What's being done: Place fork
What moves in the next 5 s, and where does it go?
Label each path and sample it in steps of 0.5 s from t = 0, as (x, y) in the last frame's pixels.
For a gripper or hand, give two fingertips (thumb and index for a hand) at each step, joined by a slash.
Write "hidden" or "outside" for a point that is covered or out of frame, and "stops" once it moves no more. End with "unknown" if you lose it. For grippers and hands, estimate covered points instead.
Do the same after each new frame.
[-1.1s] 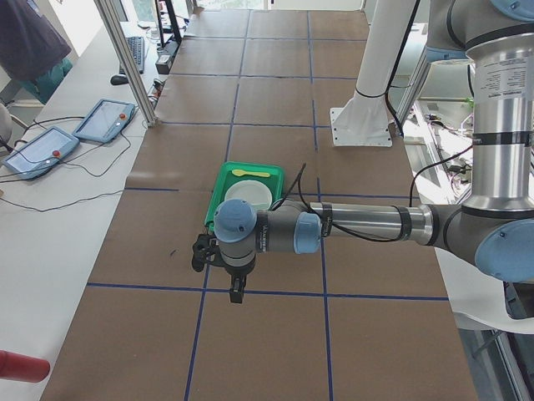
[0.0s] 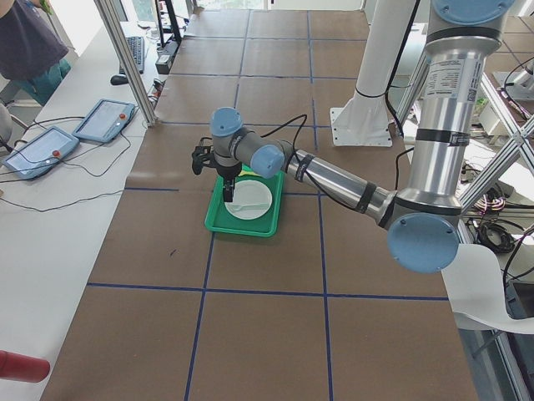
pale green plastic fork: (249, 206) (249, 206) (249, 206) (249, 206) (249, 206) (249, 206) (249, 205) (249, 204) (249, 203) (244, 211) (240, 220)
black robot gripper: (228, 202)/(229, 199) (231, 206)/(231, 203) (235, 209)/(235, 205) (241, 210)/(241, 206) (246, 211)/(246, 207) (247, 214)/(247, 208) (246, 211)/(247, 206) (246, 209)/(246, 205) (245, 206)/(246, 203) (241, 215)/(242, 211) (236, 223)/(237, 220)
human hand: outside (55, 62)/(49, 71) (52, 68)/(46, 76) (46, 77)/(41, 85) (42, 85)/(37, 92) (48, 83)/(42, 90) (49, 78)/(43, 85) (50, 73)/(44, 80) (51, 68)/(45, 75) outside outside

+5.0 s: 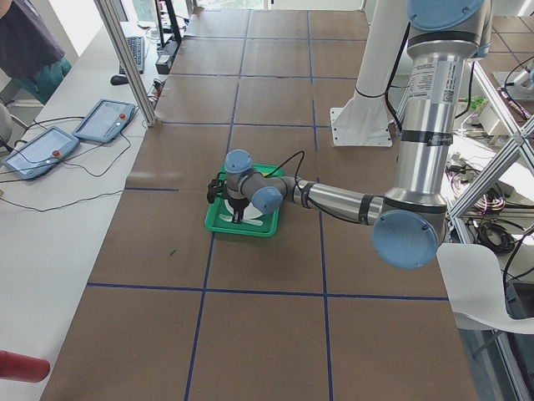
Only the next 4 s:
black robot gripper: (236, 223)/(238, 220) (224, 223)/(227, 220) (213, 223)/(216, 220) (199, 244)/(204, 240) (205, 276)/(209, 272) (220, 303)/(222, 298) (232, 309)/(233, 305) (234, 311)/(235, 306) (236, 312)/(236, 307)

